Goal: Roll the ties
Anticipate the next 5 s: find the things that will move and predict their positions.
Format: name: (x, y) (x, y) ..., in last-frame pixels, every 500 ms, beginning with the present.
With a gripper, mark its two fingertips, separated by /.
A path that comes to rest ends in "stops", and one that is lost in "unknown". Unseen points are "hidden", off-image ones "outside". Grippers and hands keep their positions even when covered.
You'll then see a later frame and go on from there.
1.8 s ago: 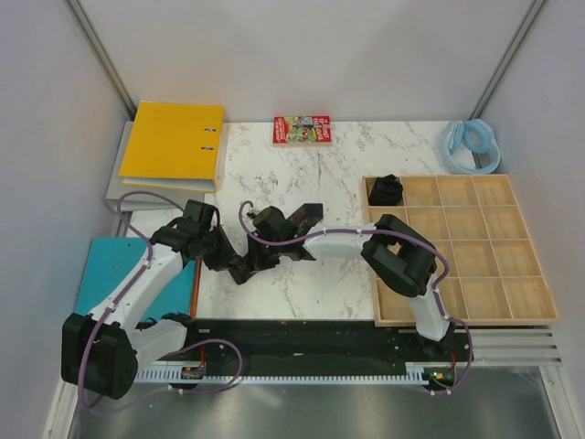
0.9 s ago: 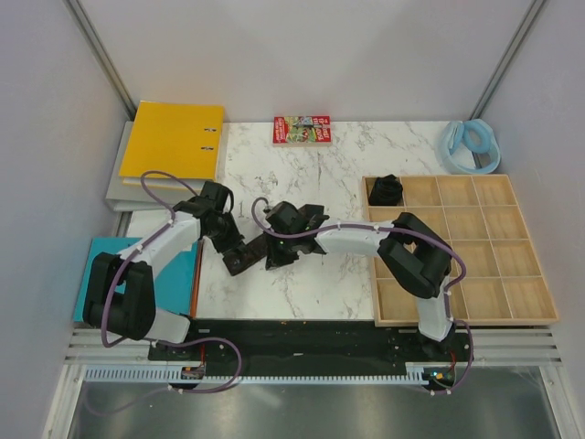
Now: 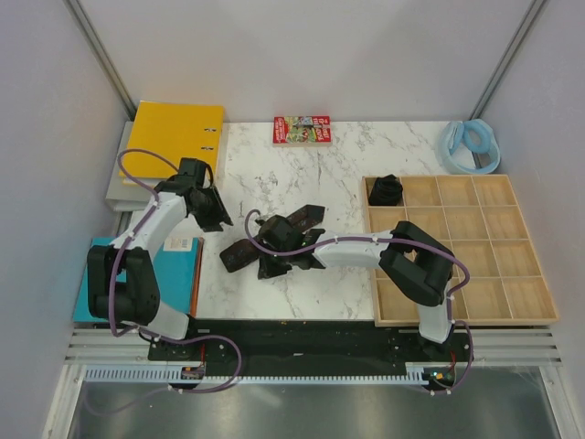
robot's left gripper: (224, 228)/(232, 224) (230, 243)/(233, 241) (236, 250)/(239, 248) (217, 238)/(232, 230) (207, 252)/(221, 242) (211, 262)/(223, 251) (214, 264)/(227, 252) (221, 264)/(235, 251) (226, 263)/(238, 252) (233, 254)/(241, 248) (236, 249)/(239, 247)
robot's right gripper: (259, 276)/(260, 276) (247, 272)/(247, 272) (244, 268)/(244, 267) (262, 272)/(263, 272) (243, 238)/(244, 238) (247, 248)/(247, 248) (250, 244)/(250, 244) stops

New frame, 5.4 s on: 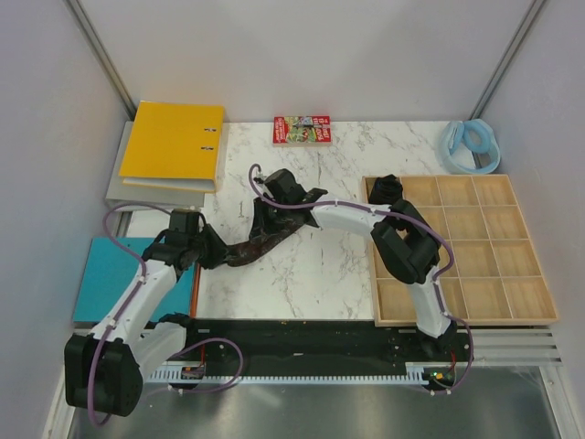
dark brown patterned tie: (269, 235) (266, 244) (265, 246) (265, 247) (265, 246) (265, 242) (266, 239) (266, 236) (264, 234) stops
robot's left gripper: (233, 257)/(235, 254) (230, 267)/(233, 264) (228, 269)/(231, 267) (227, 269)/(230, 267) (224, 268)/(227, 265) (227, 258)/(230, 256) (240, 248)/(243, 245) (246, 243)/(250, 241) (242, 241)/(259, 229) (236, 220)/(256, 206) (212, 237)/(230, 222)
robot's right gripper: (251, 237)/(251, 237) (242, 252)/(243, 252) (249, 248)/(250, 247) (243, 262)/(243, 262) (238, 266)/(238, 266) (237, 259)/(238, 259) (246, 255)/(247, 255) (258, 250)/(264, 250) (281, 255)/(289, 254) (276, 244)/(284, 243) (253, 226)/(254, 226)

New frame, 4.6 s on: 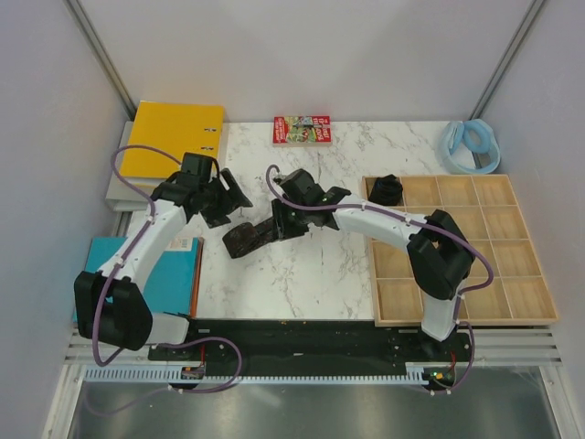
dark brown patterned tie: (262, 232) (262, 232) (264, 232) (265, 231) (267, 231) (267, 231) (268, 235) (266, 246) (260, 256) (259, 258) (255, 262)
robot's left gripper: (230, 219)/(250, 204) (211, 243)/(229, 228) (214, 249)/(231, 235) (221, 252)/(236, 239) (234, 249)/(249, 238) (235, 250)/(249, 239) (247, 242)/(250, 240) (240, 257)/(244, 254) (237, 266)/(241, 263) stops
robot's right gripper: (272, 239)/(278, 238) (250, 226)/(251, 226) (248, 233)/(248, 233) (257, 233)/(257, 233) (258, 234)/(258, 234) (258, 233)/(258, 233) (258, 234)/(258, 234) (264, 248)/(264, 248) (262, 255)/(262, 255) (258, 255)/(258, 255) (244, 266)/(244, 266)

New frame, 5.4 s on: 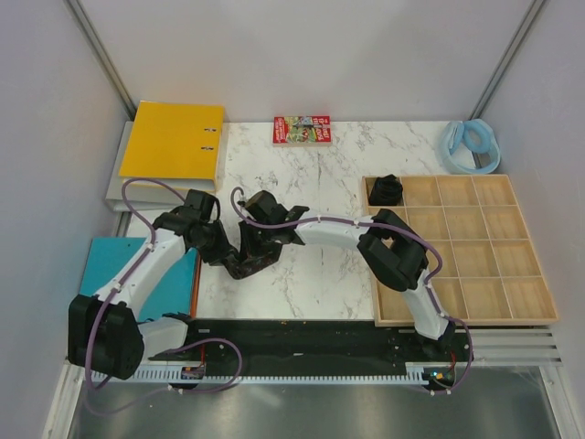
robot's left gripper: (232, 262)/(236, 259) (238, 263)/(243, 261) (246, 263)/(250, 261) (251, 262)/(255, 261) (249, 258)/(268, 252) (249, 233)/(273, 225) (226, 241)/(248, 232) (220, 257)/(241, 247) (226, 263)/(247, 252) (233, 266)/(252, 255) (238, 264)/(255, 252)
robot's right gripper: (239, 262)/(239, 262) (241, 267)/(241, 267) (249, 268)/(250, 268) (261, 257)/(269, 257) (275, 251)/(286, 251) (276, 247)/(287, 247) (251, 240)/(255, 240) (249, 252)/(252, 251) (261, 251)/(263, 250) stops

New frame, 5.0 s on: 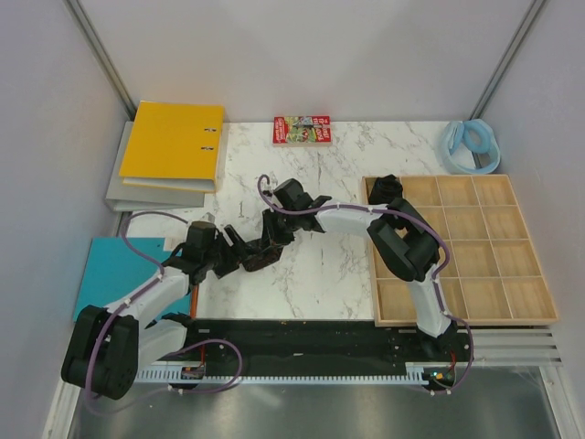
dark brown patterned tie: (261, 254) (261, 254) (262, 254) (263, 256) (263, 253) (263, 235) (291, 221) (331, 209) (375, 210) (388, 219) (387, 222)
robot's left gripper: (238, 264)/(255, 252) (242, 264)/(254, 251) (249, 259)/(257, 249) (253, 256)/(254, 254) (251, 255)/(253, 253) (254, 234)/(256, 232) (282, 218)/(285, 217) (322, 206)/(325, 205) (368, 206)/(371, 205) (384, 213)/(386, 212) (378, 221)/(381, 220)
robot's right gripper: (261, 251)/(263, 251) (261, 251)/(263, 251) (262, 251)/(264, 251) (261, 253)/(263, 253) (267, 244)/(281, 245) (320, 196)/(339, 202) (350, 194)/(371, 203) (381, 192)/(402, 206) (394, 199)/(414, 214) (397, 205)/(417, 220) (395, 207)/(416, 222)

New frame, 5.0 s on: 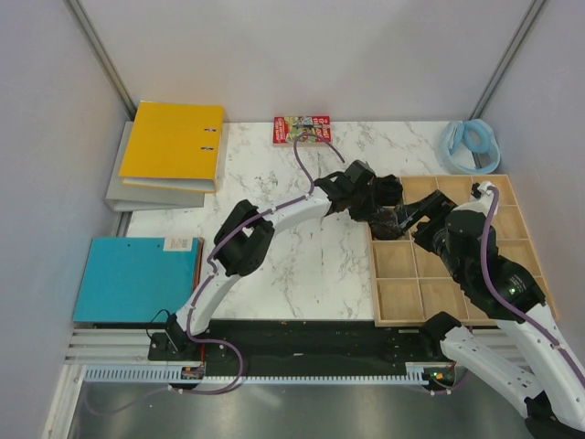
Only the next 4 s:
robot's left gripper: (378, 221)/(381, 220) (377, 223)/(390, 222) (365, 226)/(393, 226) (329, 218)/(358, 218) (272, 228)/(300, 225) (232, 235)/(260, 231) (219, 239)/(248, 236) stops
robot's right gripper: (395, 207)/(416, 222) (391, 210)/(412, 225) (383, 209)/(405, 223) (372, 206)/(397, 222) (344, 210)/(369, 223) (302, 233)/(328, 239) (299, 250)/(327, 253) stops

